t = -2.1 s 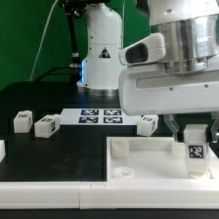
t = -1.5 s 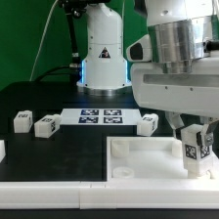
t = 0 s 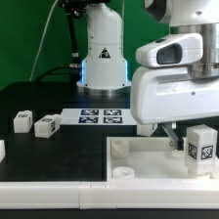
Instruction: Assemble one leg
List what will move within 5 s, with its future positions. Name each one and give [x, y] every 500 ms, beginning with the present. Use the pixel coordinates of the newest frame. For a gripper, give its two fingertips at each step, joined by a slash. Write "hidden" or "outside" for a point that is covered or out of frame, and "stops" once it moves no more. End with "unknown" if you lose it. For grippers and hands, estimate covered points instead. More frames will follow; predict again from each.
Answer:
white table leg with markers: [201, 152] [201, 152] [201, 153] [200, 153] [200, 154] [200, 154] [200, 154] [199, 154] [196, 154] [197, 154] [200, 154]
gripper: [182, 148]/outside [194, 147]/[214, 144] [191, 146]/[212, 146] [190, 144]/[207, 149] [186, 142]/[209, 152] [178, 142]/outside [177, 146]/outside [173, 148]/[215, 144] [185, 147]/[206, 147] [188, 145]/[207, 149] [190, 144]/[203, 150]

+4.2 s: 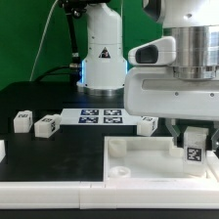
white table leg with markers: [195, 154] [198, 154] [200, 155] stops
gripper: [185, 146]/[206, 148] [188, 144]/[204, 150] [191, 144]/[203, 150] [182, 145]/outside [181, 147]/outside [180, 150]/outside [190, 149]/[210, 148] [189, 147]/[208, 151] [190, 146]/[204, 152] [179, 145]/outside [179, 149]/outside

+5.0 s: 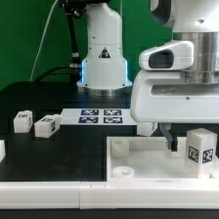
gripper: [179, 149]/outside [180, 151]/outside [192, 150]/[211, 149] [189, 149]/[209, 152] [190, 147]/[208, 153] [181, 146]/outside [179, 147]/outside [182, 152]/outside [187, 152]/[214, 146] [191, 150]/[209, 148] [187, 149]/[208, 151]

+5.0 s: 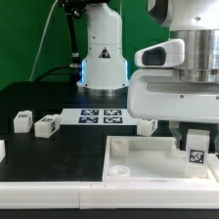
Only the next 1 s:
white table leg with markers: [197, 156] [179, 155] [179, 155]
white square tabletop: [158, 162] [146, 157] [146, 159]
gripper: [187, 149]/[208, 151] [171, 145]/[189, 151] [161, 143]/[194, 155]

